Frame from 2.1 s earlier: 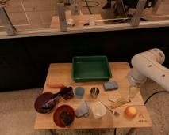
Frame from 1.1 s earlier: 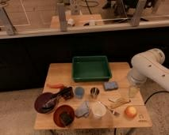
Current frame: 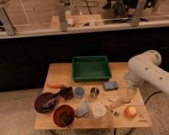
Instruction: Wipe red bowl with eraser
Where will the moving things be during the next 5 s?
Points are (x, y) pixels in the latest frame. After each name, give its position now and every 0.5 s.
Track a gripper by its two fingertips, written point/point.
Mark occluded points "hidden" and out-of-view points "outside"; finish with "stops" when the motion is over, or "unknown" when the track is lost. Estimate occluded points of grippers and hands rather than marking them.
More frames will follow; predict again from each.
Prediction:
robot's right gripper: (129, 99)/(124, 79) (116, 110)/(104, 89) (112, 117)/(96, 97) (108, 110)/(90, 95) (88, 107)/(67, 99) (80, 106)/(58, 103) (80, 106)/(58, 103) (79, 108)/(57, 108) (76, 113)/(53, 117) (75, 117)/(54, 123) (76, 118)/(55, 124)

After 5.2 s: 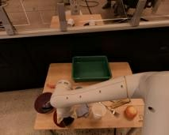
black eraser: (66, 119) (67, 118) (67, 115) (66, 113) (63, 117) (61, 121) (62, 120) (62, 116) (63, 115) (64, 120) (69, 118)
robot's right gripper: (74, 119)/(58, 124) (70, 120)/(64, 122) (70, 117)/(65, 118) (69, 113)/(64, 114) (66, 116)/(60, 117) (64, 122)/(58, 124) (71, 123)/(65, 125) (71, 113)/(66, 114) (65, 116)/(59, 117) (66, 122)/(60, 124) (72, 120)/(66, 121)

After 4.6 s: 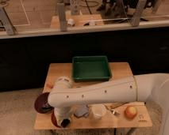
black eraser: (64, 121) (68, 117) (66, 113) (61, 115) (64, 121) (68, 118) (70, 114) (66, 116) (60, 119) (65, 120) (69, 120)
robot's right gripper: (67, 122)/(62, 124) (73, 118)/(68, 119) (69, 113)/(64, 114) (64, 115)/(58, 117) (67, 122)/(61, 124) (72, 122)/(67, 123) (73, 115)/(68, 117) (67, 114)/(62, 116) (62, 118)/(57, 120) (68, 124)/(62, 126) (74, 120)/(68, 121)

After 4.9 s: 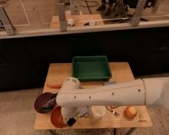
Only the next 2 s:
black eraser: (70, 120) (65, 120) (60, 120) (59, 121) (62, 125)
robot's right gripper: (73, 121)/(68, 123) (72, 117)/(67, 118) (64, 116)/(59, 118) (60, 122)/(54, 124) (66, 126)/(61, 128)

